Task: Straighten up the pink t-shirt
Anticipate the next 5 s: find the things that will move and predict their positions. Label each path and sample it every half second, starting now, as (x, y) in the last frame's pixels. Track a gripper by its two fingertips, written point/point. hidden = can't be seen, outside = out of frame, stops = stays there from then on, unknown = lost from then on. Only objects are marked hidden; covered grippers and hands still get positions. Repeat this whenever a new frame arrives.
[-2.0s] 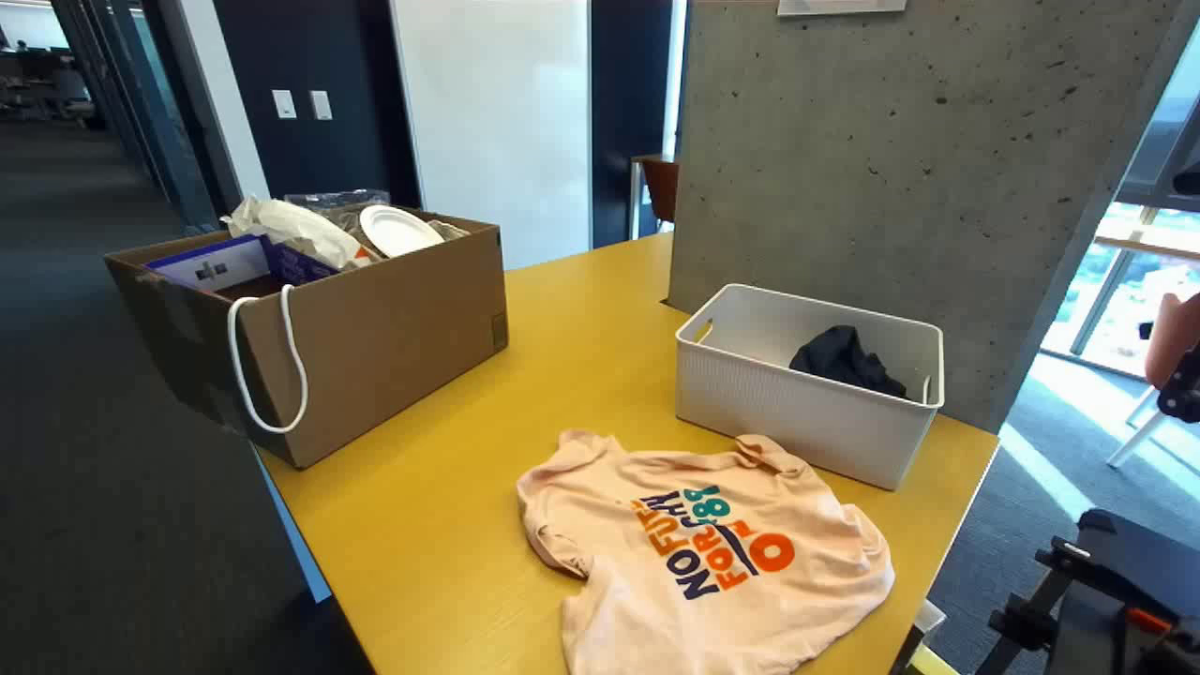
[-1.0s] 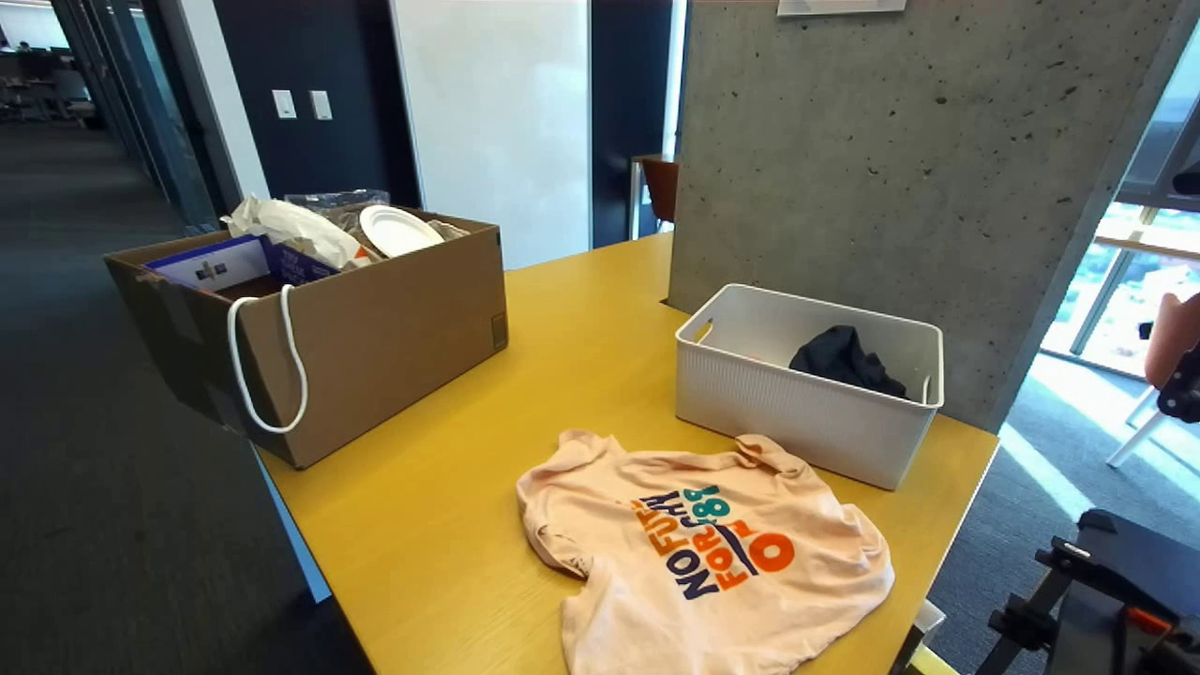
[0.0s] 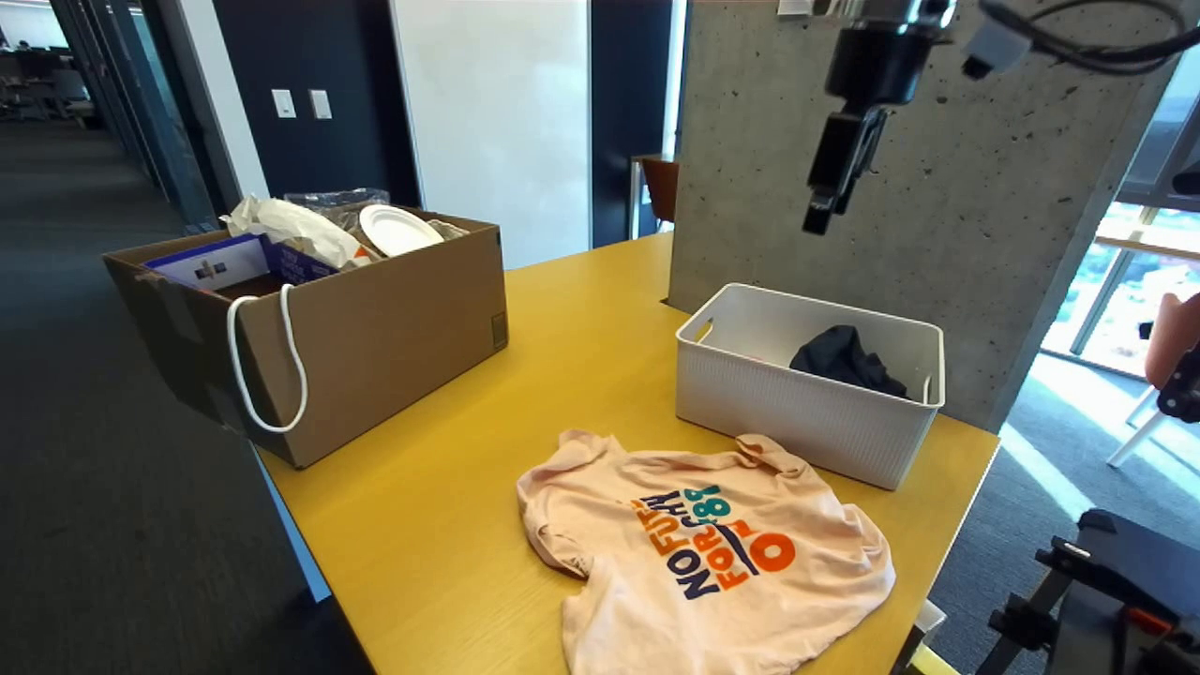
gripper: (833, 213)/(814, 233) (690, 304)/(668, 330) (677, 333)/(659, 362) (700, 318)/(686, 345) (694, 426)/(686, 463) (692, 476)/(699, 530) (668, 425)/(678, 476) (649, 408)/(661, 455) (616, 479)/(631, 529) (606, 536)/(622, 590) (579, 521)/(585, 576)

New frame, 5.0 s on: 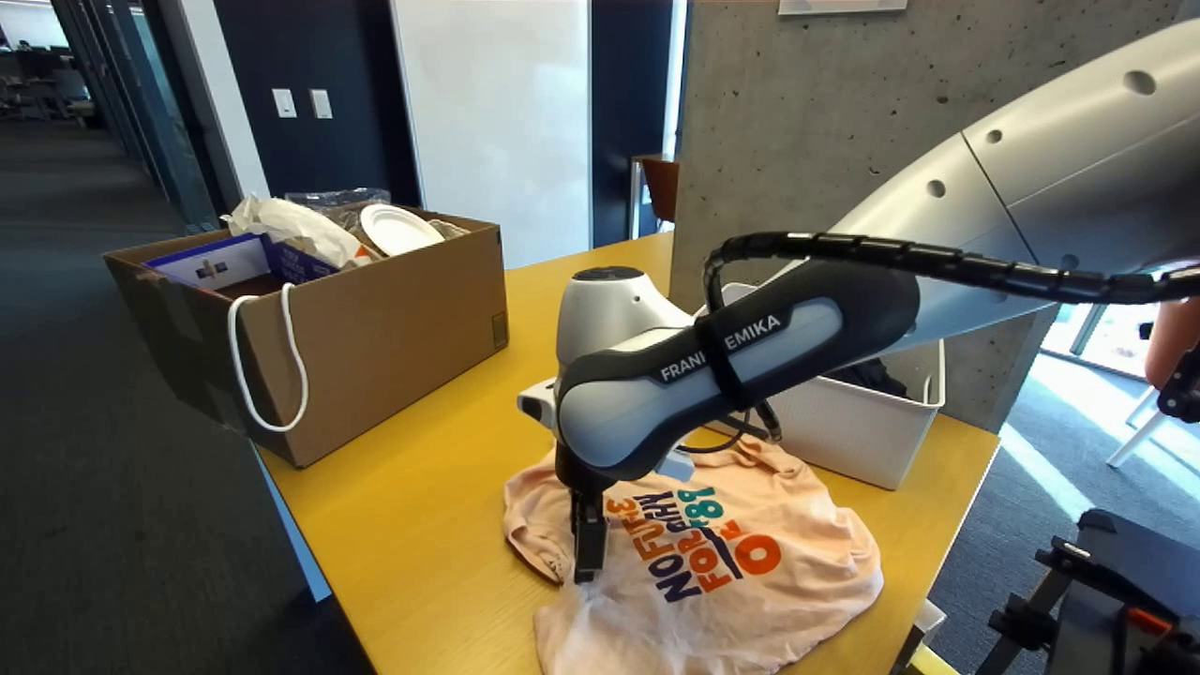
gripper: (579, 521)/(585, 576) (583, 503)/(574, 553) (599, 527)/(586, 580) (613, 518)/(596, 570) (607, 506)/(585, 554) (600, 495)/(569, 536) (602, 473)/(567, 508) (597, 501)/(559, 540) (593, 492)/(552, 535) (652, 509)/(605, 552) (751, 523)/(709, 566)

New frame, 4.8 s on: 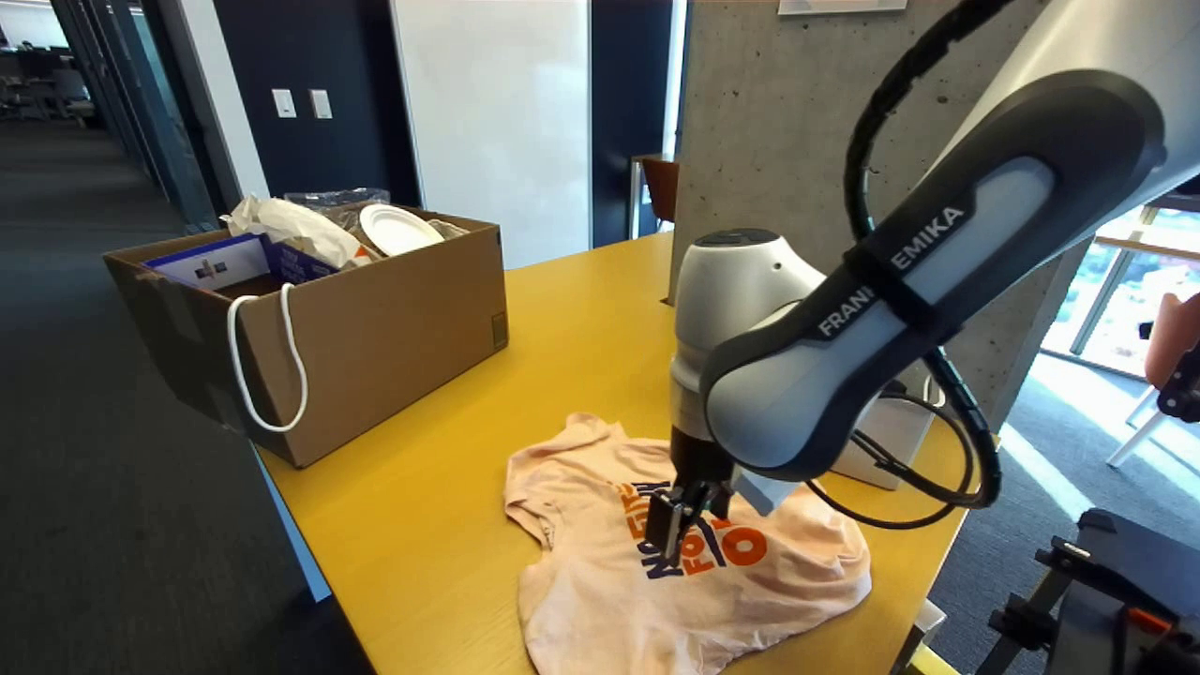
pink printed t-shirt: (669, 549) (669, 549) (667, 549) (665, 549) (652, 547) (647, 546) (647, 543) (642, 533) (631, 518) (613, 512) (600, 510)
gripper: (715, 516)/(670, 559) (764, 525)/(726, 569) (747, 530)/(717, 577) (717, 539)/(690, 587) (682, 515)/(652, 559) (668, 513)/(637, 555) (666, 509)/(635, 549) (664, 496)/(633, 534) (655, 482)/(623, 516) (633, 476)/(600, 512) (608, 459)/(572, 496)

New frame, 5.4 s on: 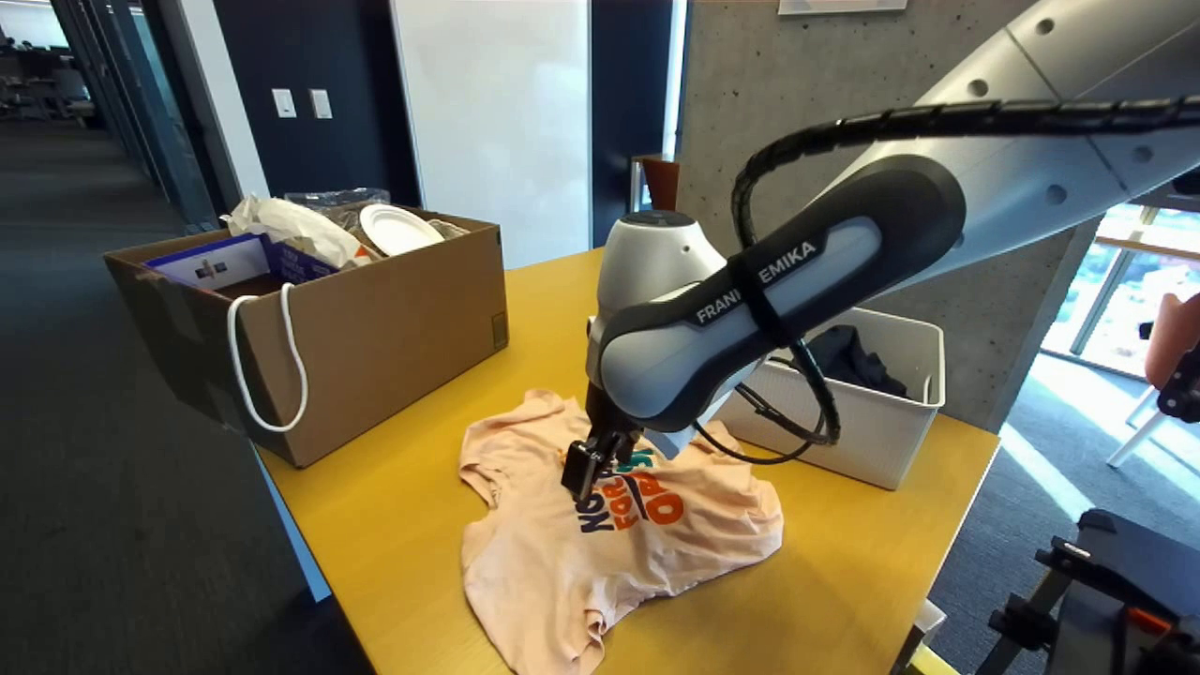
gripper: (621, 461)/(584, 501) (629, 466)/(592, 508) (680, 486)/(658, 547) (772, 491)/(772, 559) (863, 492)/(883, 562) (847, 483)/(875, 548) (810, 501)/(841, 564) (787, 481)/(817, 538) (767, 482)/(796, 534) (754, 498)/(782, 549) (760, 522)/(773, 547)

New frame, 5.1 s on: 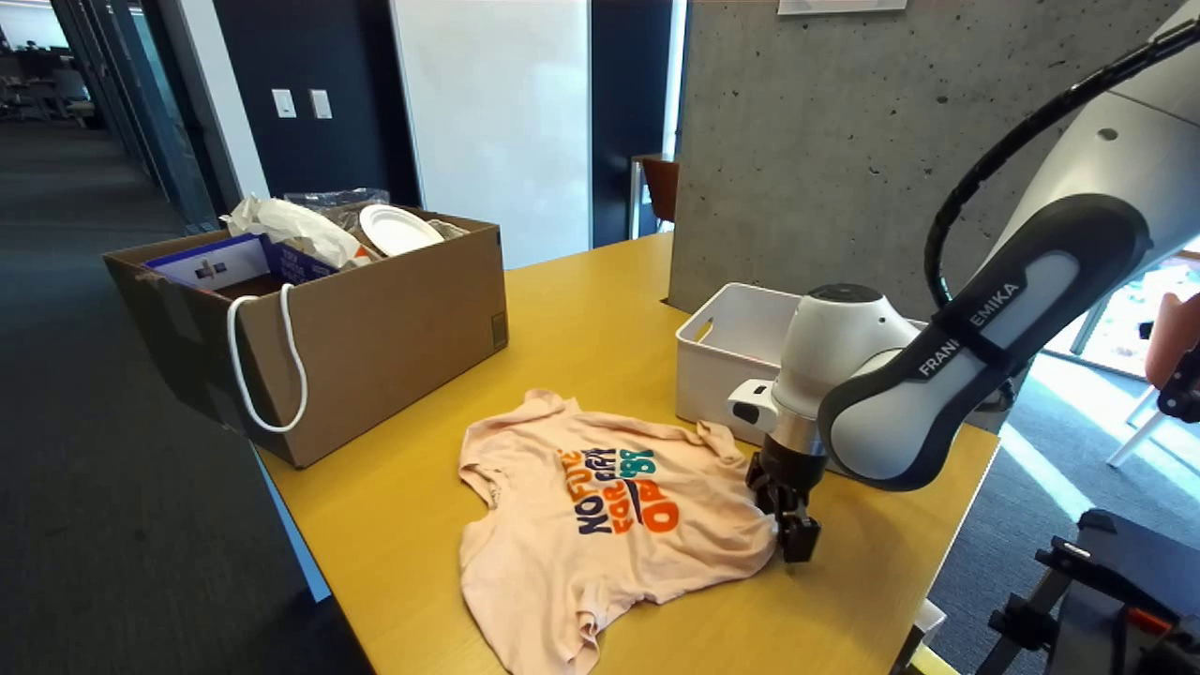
pink printed t-shirt: (598, 514) (598, 525) (591, 553) (598, 574) stops
gripper: (763, 532)/(772, 549) (761, 570)/(761, 570) (761, 644)/(761, 644) (793, 669)/(793, 669) outside outside (849, 531)/(848, 608) (850, 452)/(833, 499) (819, 480)/(800, 521) (799, 503)/(777, 540) (783, 517)/(758, 552)

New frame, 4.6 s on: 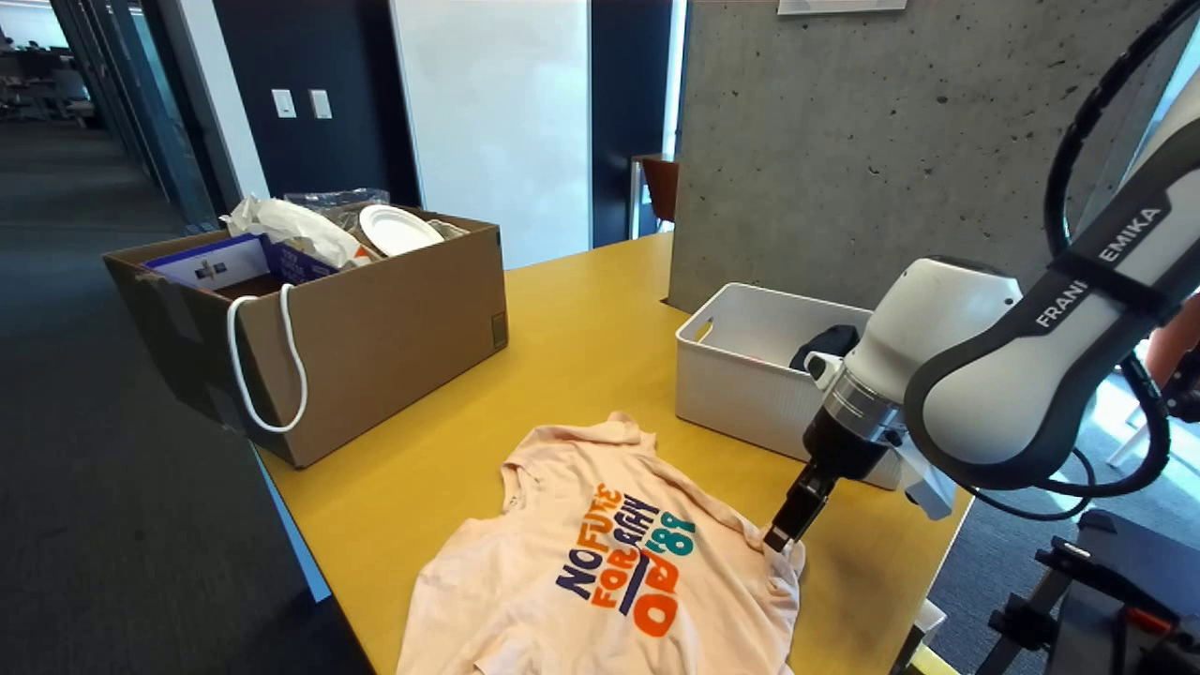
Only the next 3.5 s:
pink printed t-shirt: (598, 583) (598, 583) (598, 583) (605, 589) (626, 587) (675, 578) stops
gripper: (796, 509)/(773, 546) (781, 519)/(756, 553) (767, 542)/(757, 557) (787, 557)/(785, 561) (827, 527)/(825, 530) (868, 495)/(863, 503) (874, 473)/(855, 506) (847, 443)/(822, 487)

